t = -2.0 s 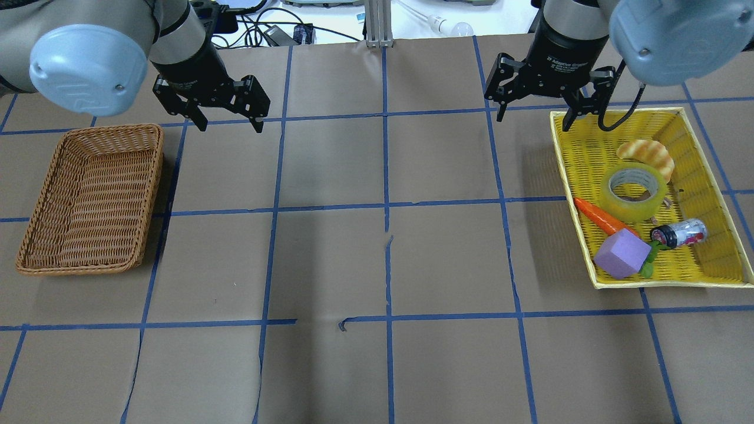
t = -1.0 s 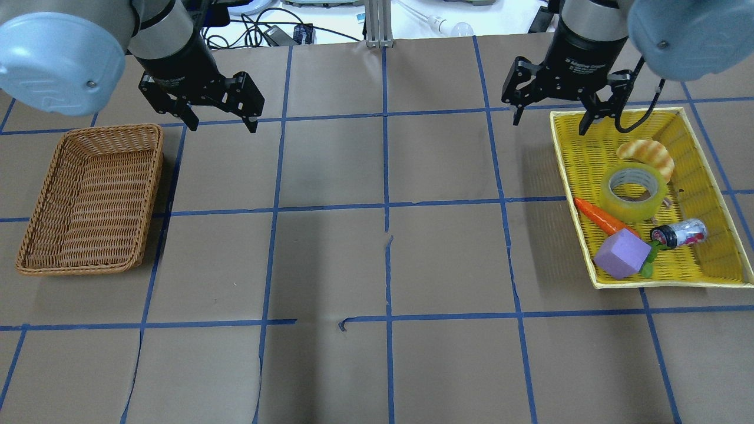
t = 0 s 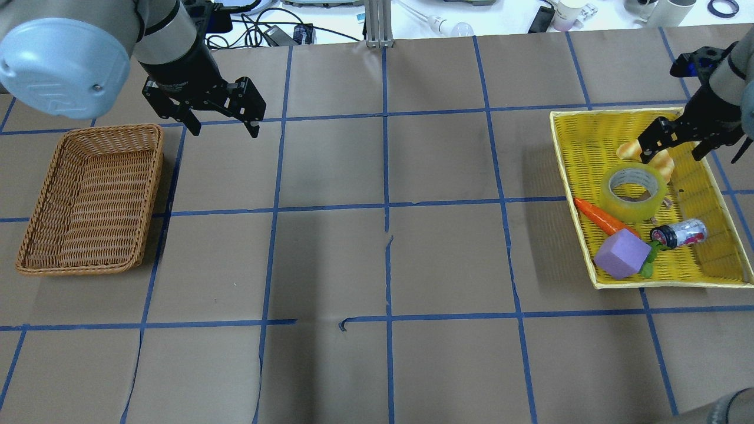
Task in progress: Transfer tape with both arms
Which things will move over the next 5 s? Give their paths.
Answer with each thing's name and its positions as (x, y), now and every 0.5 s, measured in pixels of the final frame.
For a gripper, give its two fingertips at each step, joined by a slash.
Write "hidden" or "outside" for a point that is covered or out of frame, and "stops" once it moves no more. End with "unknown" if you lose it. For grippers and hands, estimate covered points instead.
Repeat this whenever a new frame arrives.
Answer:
yellow tape roll: (634, 191) (635, 190) (636, 190) (641, 180) (620, 155) (521, 149) (404, 176) (346, 221) (342, 234) stops
robot's left gripper: (201, 131)/(254, 132) (204, 132)/(257, 133) (205, 132)/(257, 132) (205, 132)/(258, 132) (205, 132)/(257, 132) (204, 132)/(256, 133) (203, 132)/(255, 132) (203, 133)/(255, 133) (204, 134)/(256, 134) (218, 150)/(269, 149) (267, 199)/(314, 198)
robot's right gripper: (645, 156)/(694, 154) (635, 179)/(680, 178) (638, 186)/(668, 185) (657, 184)/(668, 184) (648, 153)/(659, 153) (540, 139)/(551, 140) (422, 178)/(432, 180) (363, 227)/(372, 230) (351, 221)/(381, 228) (422, 162)/(469, 171) (514, 132)/(569, 135)

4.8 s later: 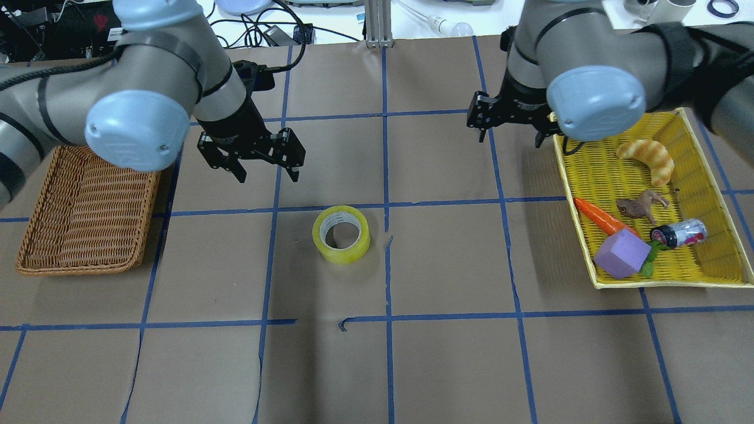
yellow tape roll: (342, 234) (342, 234) (342, 234) (338, 233) (310, 218) (219, 196) (123, 187) (93, 200) (100, 201) stops
robot's left gripper: (247, 179)/(295, 177) (282, 225)/(325, 225) (290, 240)/(331, 240) (301, 235)/(330, 235) (294, 224)/(304, 224) (196, 180)/(206, 181) (97, 185)/(106, 187) (71, 197)/(80, 199) (73, 189)/(91, 194) (63, 149)/(104, 160) (133, 134)/(181, 137)
robot's right gripper: (484, 138)/(535, 144) (533, 121)/(591, 123) (533, 119)/(593, 122) (515, 119)/(573, 119) (527, 124)/(587, 122) stops

